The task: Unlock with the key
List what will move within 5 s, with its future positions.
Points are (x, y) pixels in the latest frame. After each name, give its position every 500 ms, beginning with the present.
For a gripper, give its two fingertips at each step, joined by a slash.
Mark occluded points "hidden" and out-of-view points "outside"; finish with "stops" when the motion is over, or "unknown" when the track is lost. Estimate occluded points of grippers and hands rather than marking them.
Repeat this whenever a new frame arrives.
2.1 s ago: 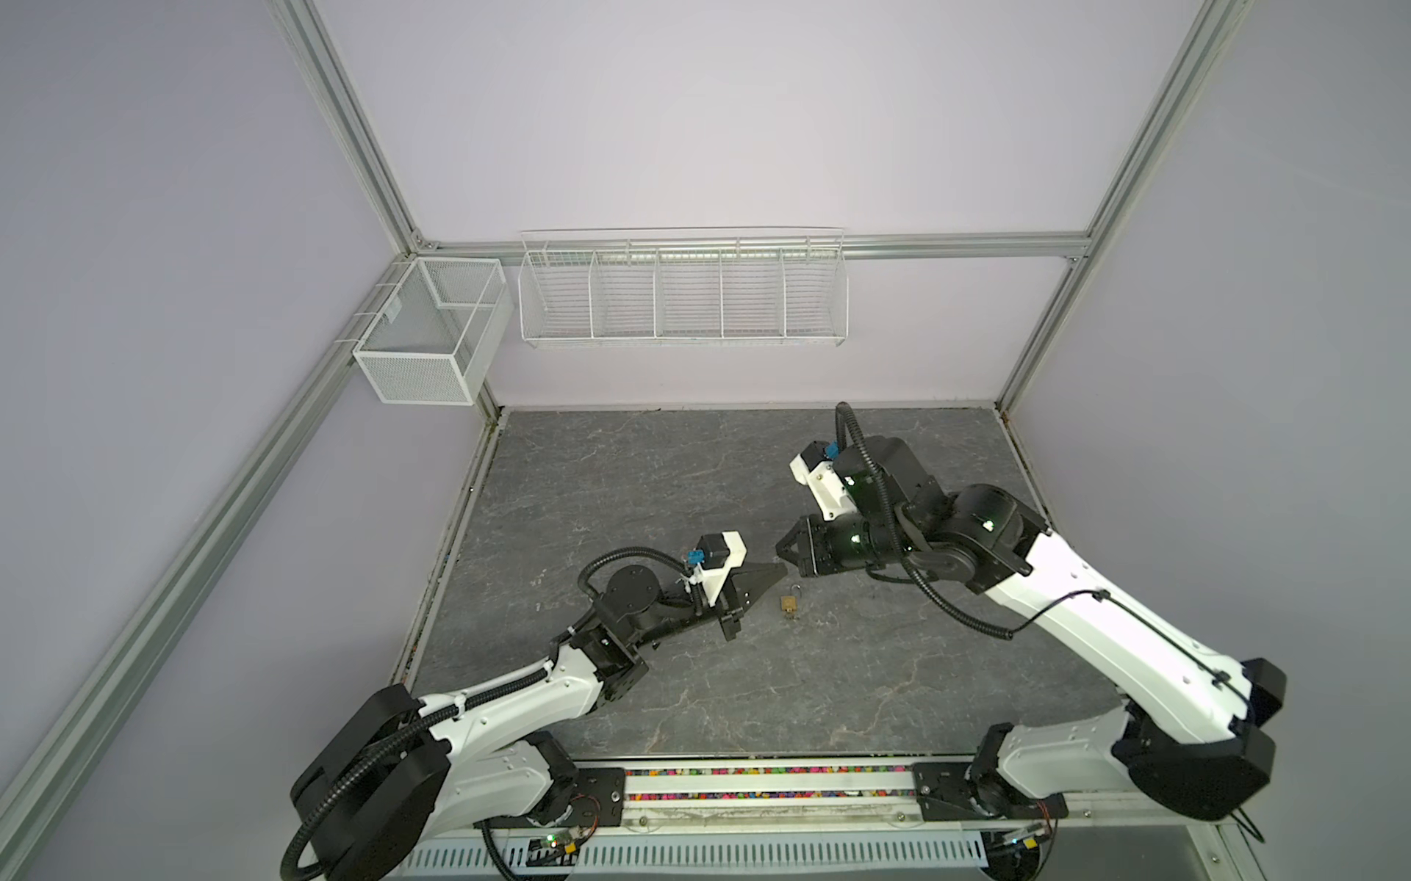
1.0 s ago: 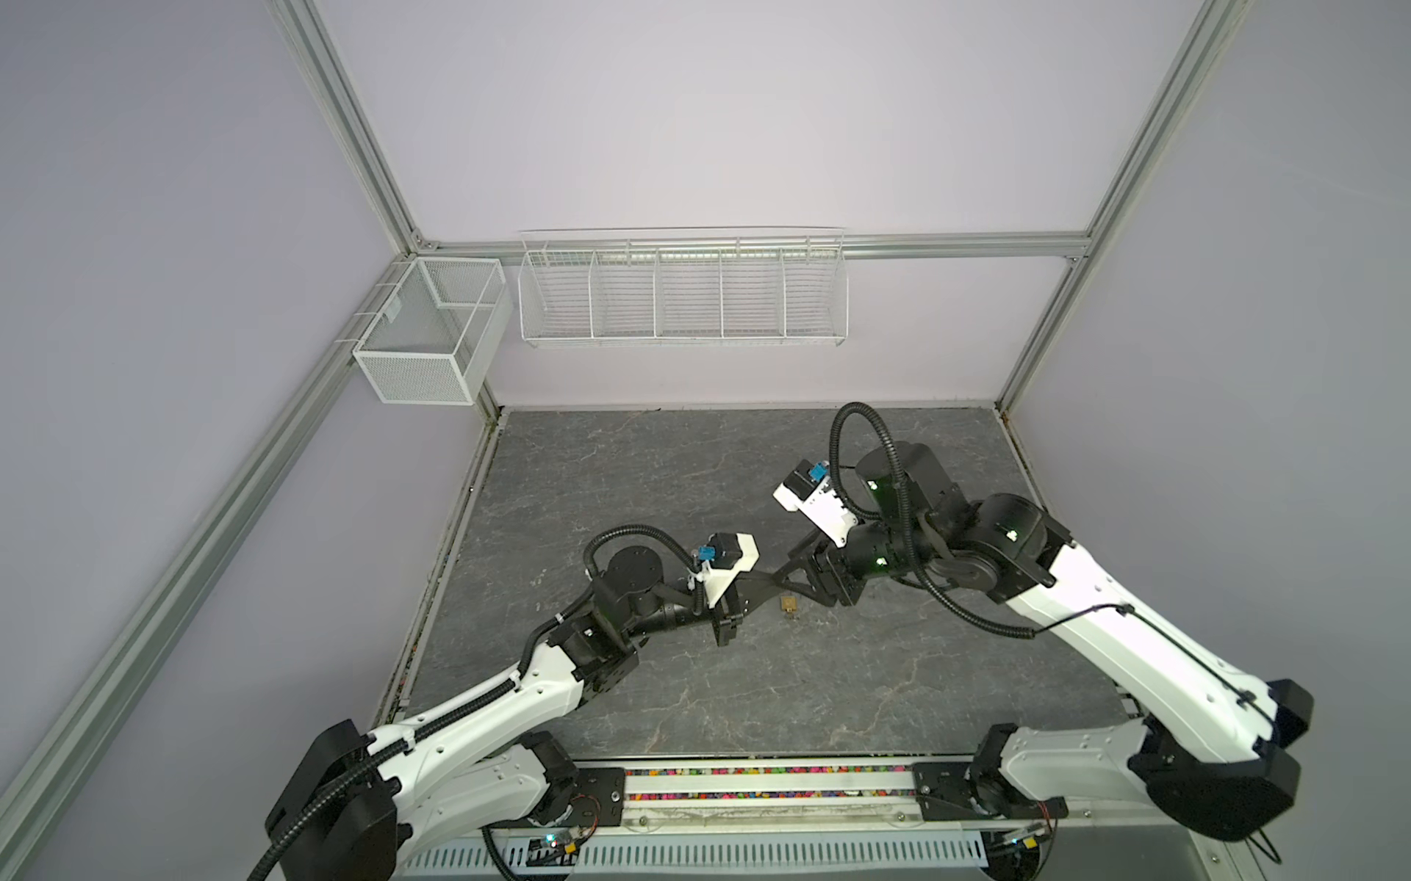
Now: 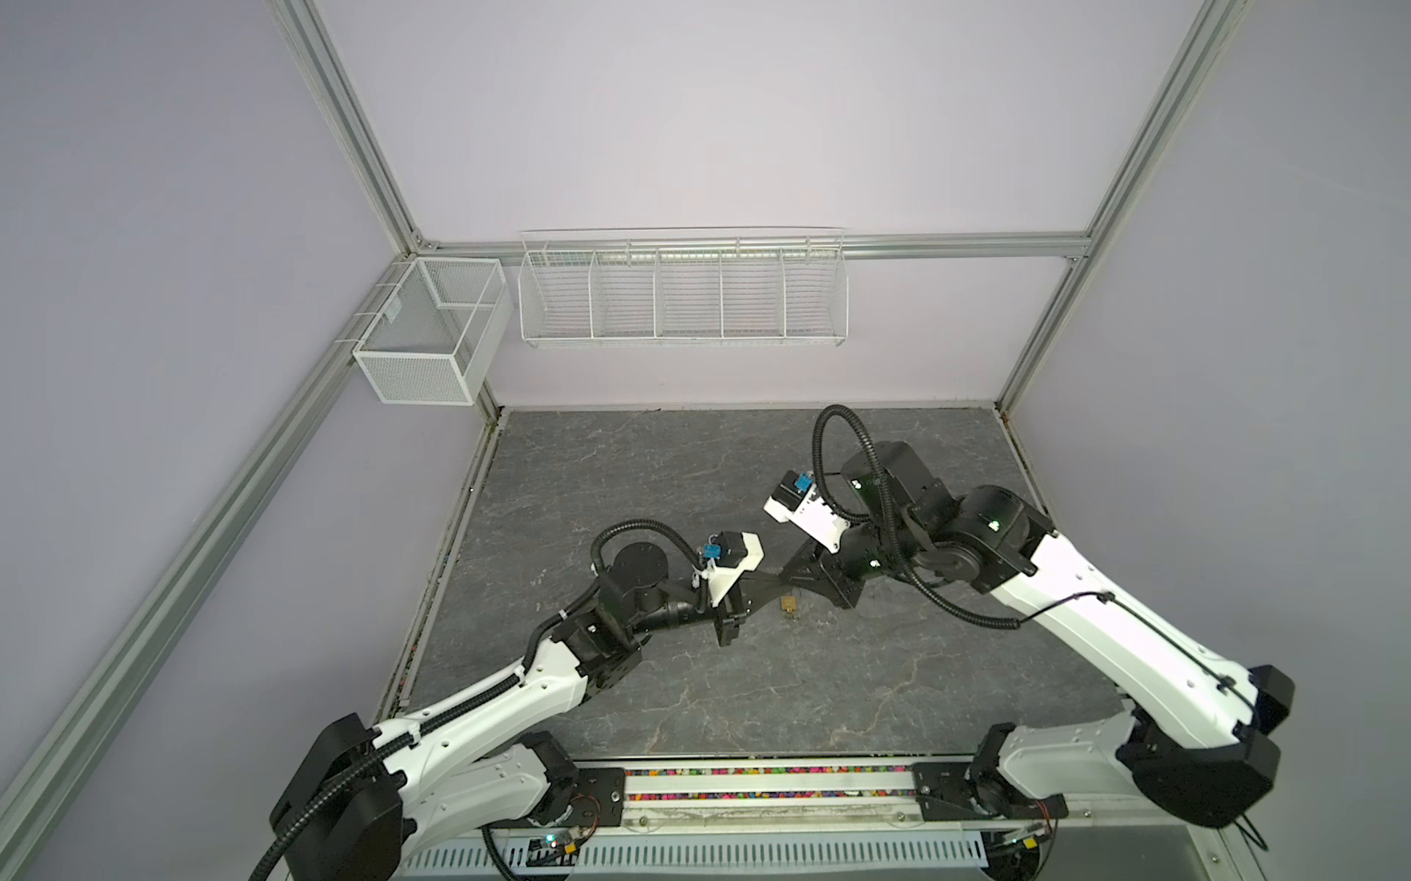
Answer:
small silver key: hidden hidden hidden hidden hidden hidden (756, 500) (762, 518) (767, 537) stops
robot's left gripper: (790, 584)/(791, 586) (790, 583)/(790, 585) (748, 546)/(765, 568) (739, 516)/(750, 517) (747, 506)/(751, 506) (747, 502)/(747, 502) (745, 497)/(746, 497) (752, 495)/(754, 496) (764, 532)/(766, 533) stops
robot's right gripper: (783, 578)/(787, 571) (787, 575)/(787, 573) (788, 558)/(789, 557) (771, 533)/(772, 533) (755, 511)/(756, 511) (752, 509)/(752, 510) (753, 516)/(766, 517) (774, 541)/(785, 526) (765, 553)/(769, 542) stops

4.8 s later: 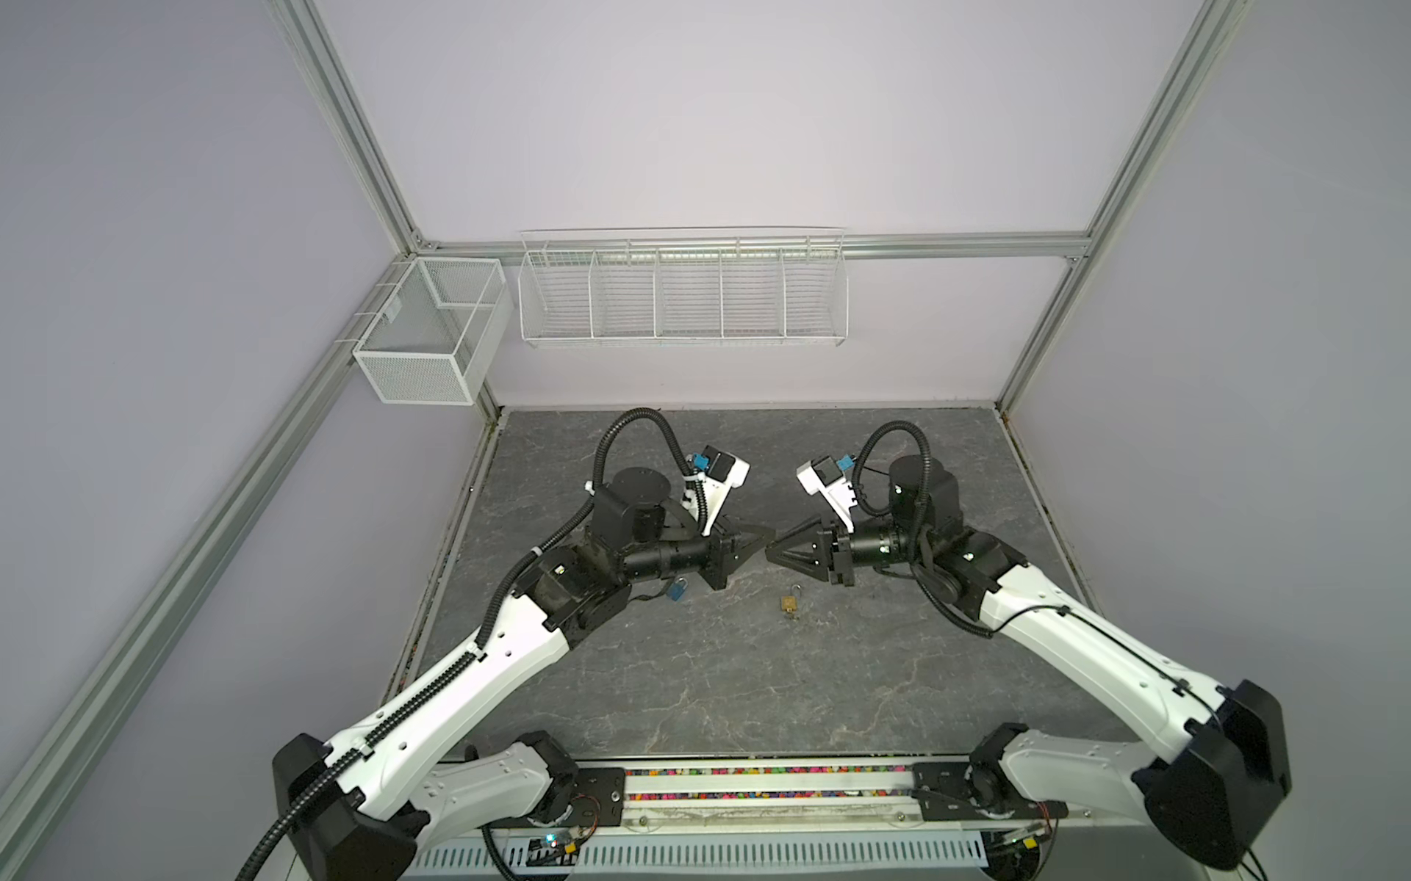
small silver key: (767, 546) (768, 547) (770, 548) (767, 558) (754, 597) stops
robot's left gripper: (771, 533)/(773, 534) (772, 533)/(774, 534) (770, 531)/(775, 535) (723, 506)/(748, 514) (667, 567)/(695, 563) (668, 575)/(697, 574) (673, 588)/(701, 590) stops
robot's right gripper: (766, 556)/(767, 551) (768, 557)/(768, 554) (771, 559)/(771, 558) (778, 567)/(778, 567) (756, 615)/(757, 615) stops

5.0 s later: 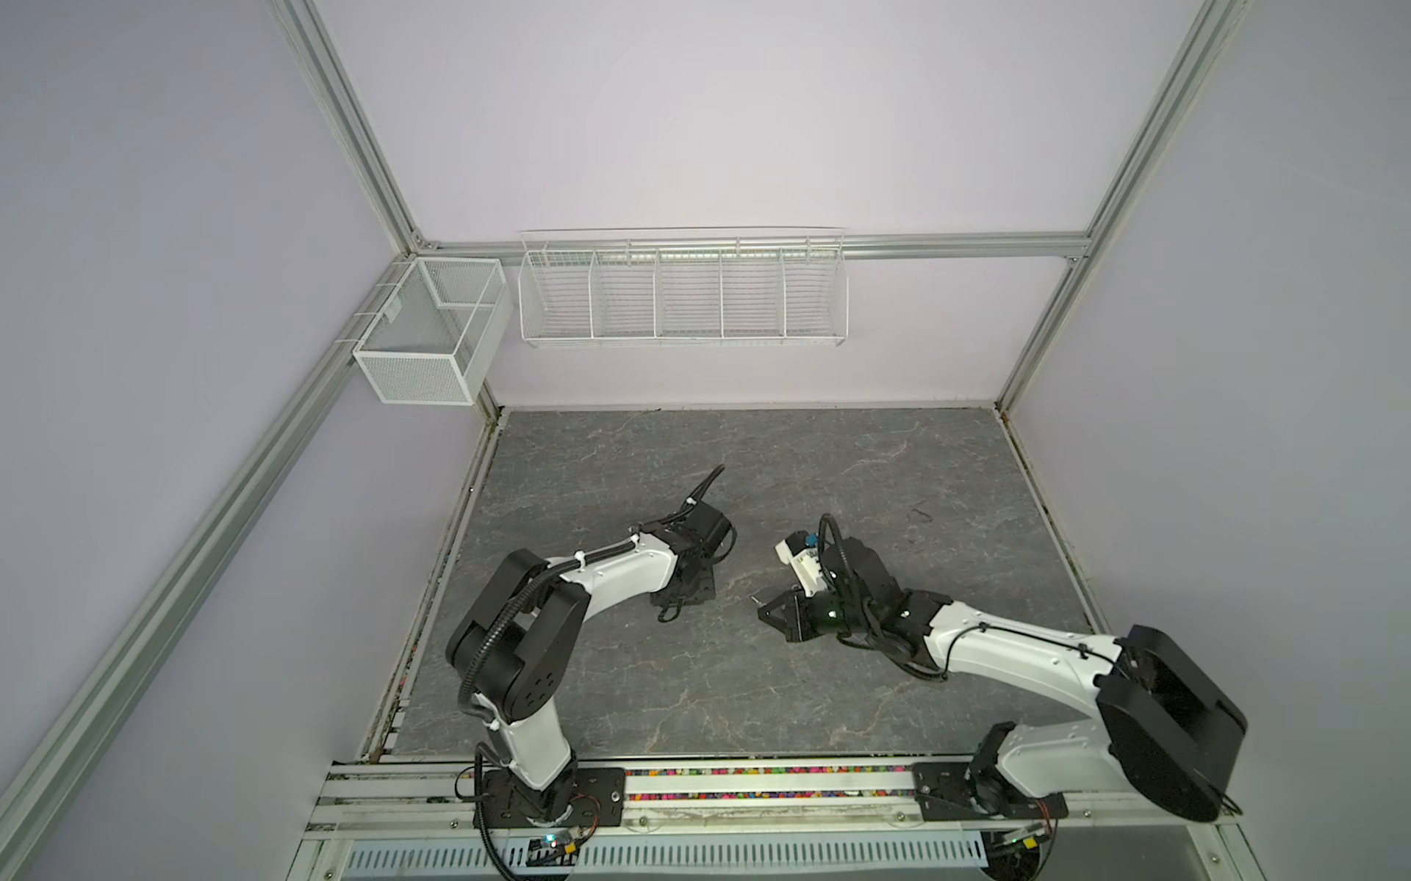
small silver key: (756, 601) (761, 601) (728, 603) (705, 589) (705, 584) (703, 579) (701, 575) (697, 580) (697, 576) (697, 575) hidden
robot's left gripper: (681, 594)/(692, 593) (685, 583)/(696, 578) (696, 576)/(705, 568) (692, 573)/(700, 565) (689, 571)/(697, 562) (686, 571)/(693, 562) stops
robot's right gripper: (759, 615)/(760, 615) (763, 614)/(764, 614) (728, 616)/(729, 616) (704, 599)/(705, 598) (707, 595)/(708, 595) (704, 592)/(705, 592) (700, 589)/(702, 589) stops

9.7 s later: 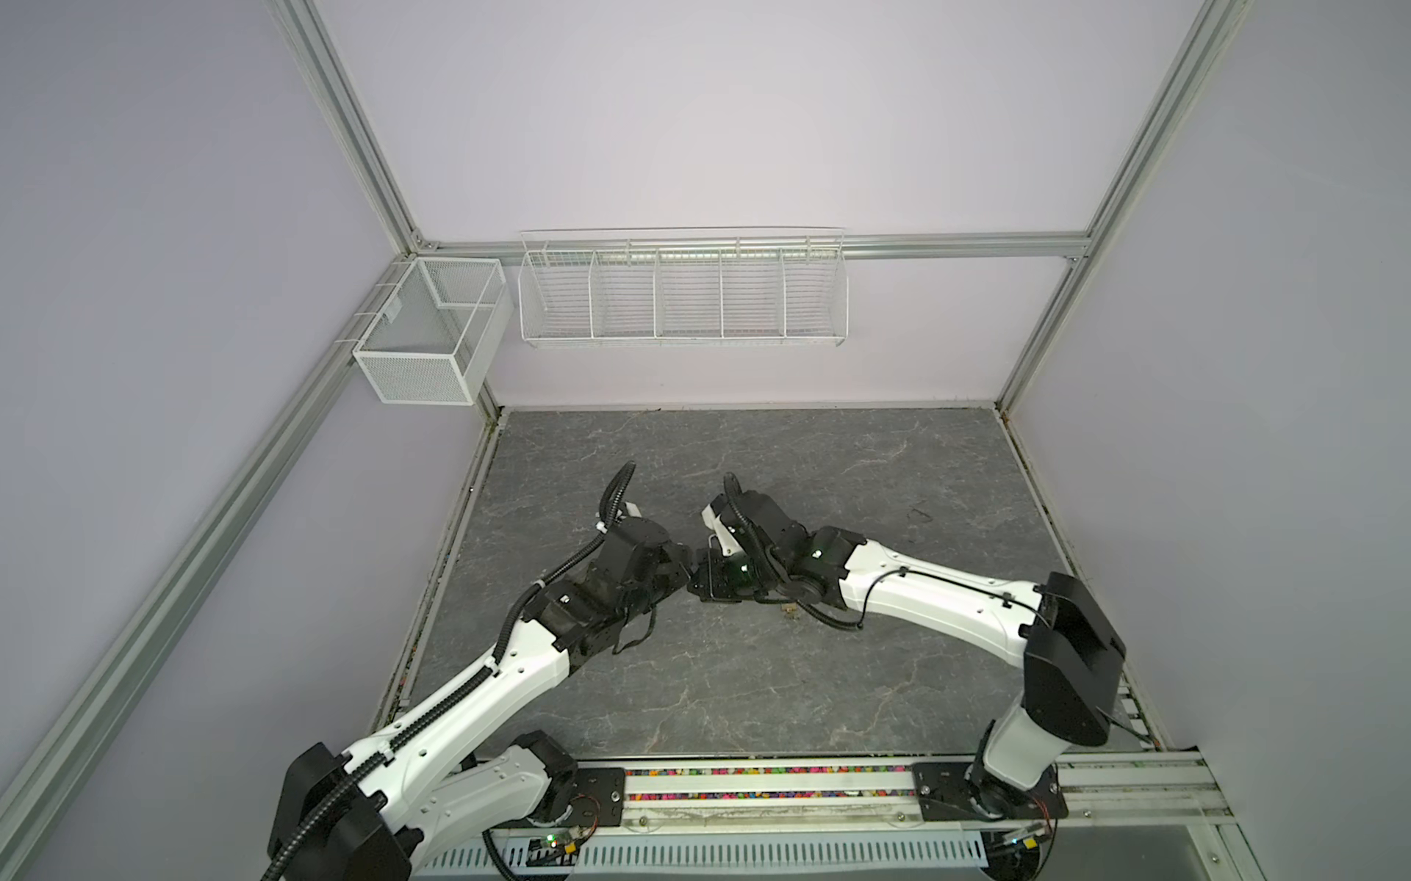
blue padlock: hidden hidden (686, 546) (685, 539) (686, 529) (682, 526) (686, 543) (710, 571) (719, 575) stops
robot's left gripper: (679, 561)/(688, 555) (684, 566)/(693, 560) (683, 560)/(692, 554) (682, 546)/(690, 541) (686, 535)/(693, 531) (682, 530)/(690, 525) (676, 544)/(686, 541) (711, 572)/(722, 576) (717, 571)/(727, 575) stops
robot's right gripper: (689, 585)/(690, 585) (689, 587)/(690, 587) (688, 582)/(689, 582) (684, 570)/(684, 571) (687, 562)/(688, 562) (697, 558)/(704, 556) (726, 548)/(758, 534) (719, 563)/(759, 545) (719, 553)/(761, 534) (723, 553)/(768, 530) (732, 556)/(775, 529)

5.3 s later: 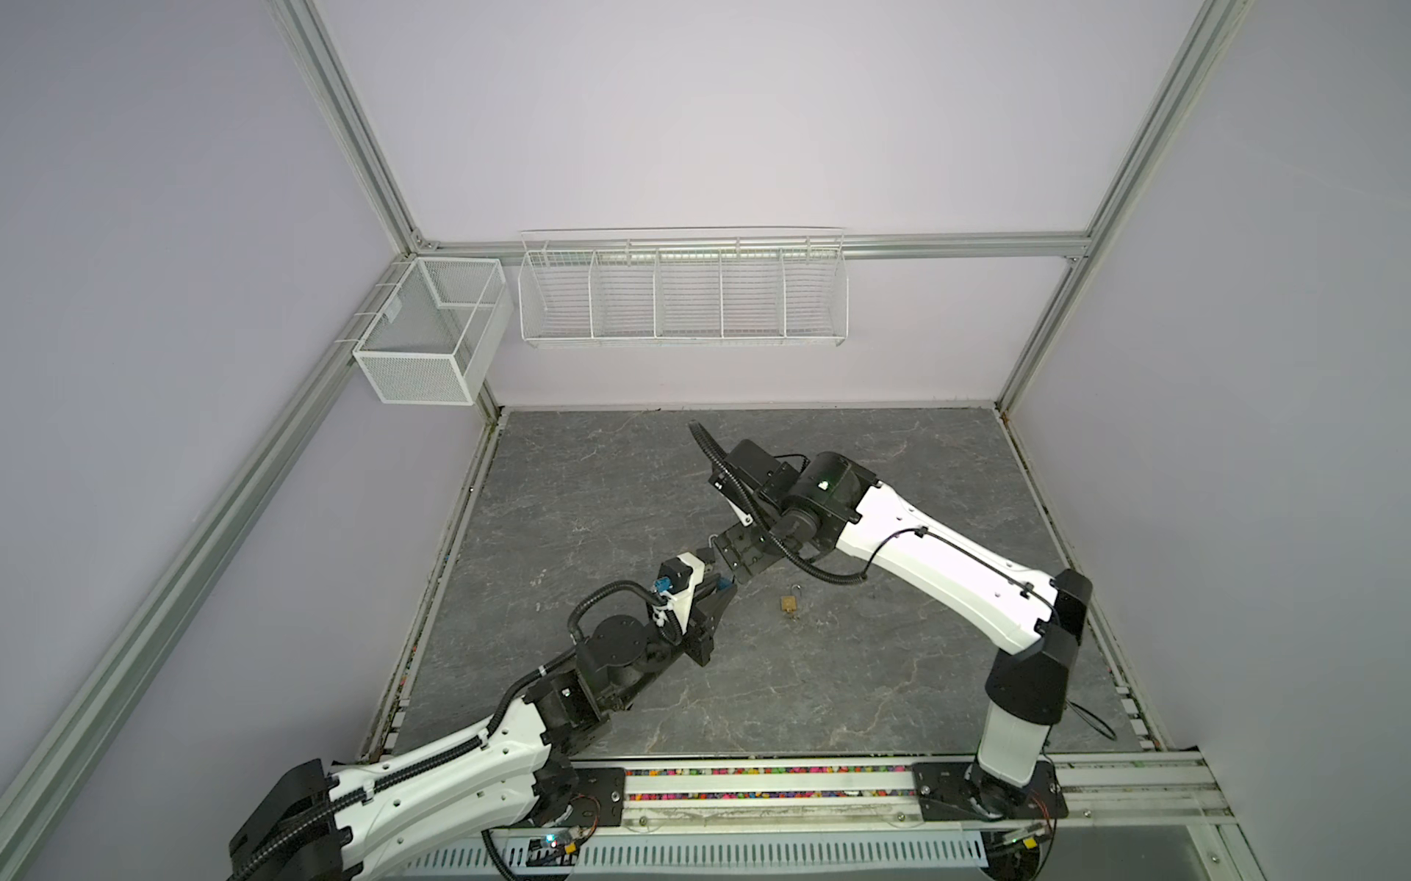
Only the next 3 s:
blue padlock: (725, 579) (725, 579) (730, 588) (725, 621) hidden hidden (708, 663)
robot's left gripper: (722, 578)/(732, 585) (720, 576)/(731, 583) (719, 587)/(730, 593) (710, 638)/(722, 637) (706, 654)/(717, 652) (692, 660)/(722, 654) (550, 541)/(608, 514)
robot's right gripper: (733, 557)/(777, 528) (748, 565)/(791, 535) (789, 563)/(836, 545) (815, 584)/(862, 581) (823, 572)/(871, 573) (836, 562)/(886, 564) (944, 529)/(996, 545)

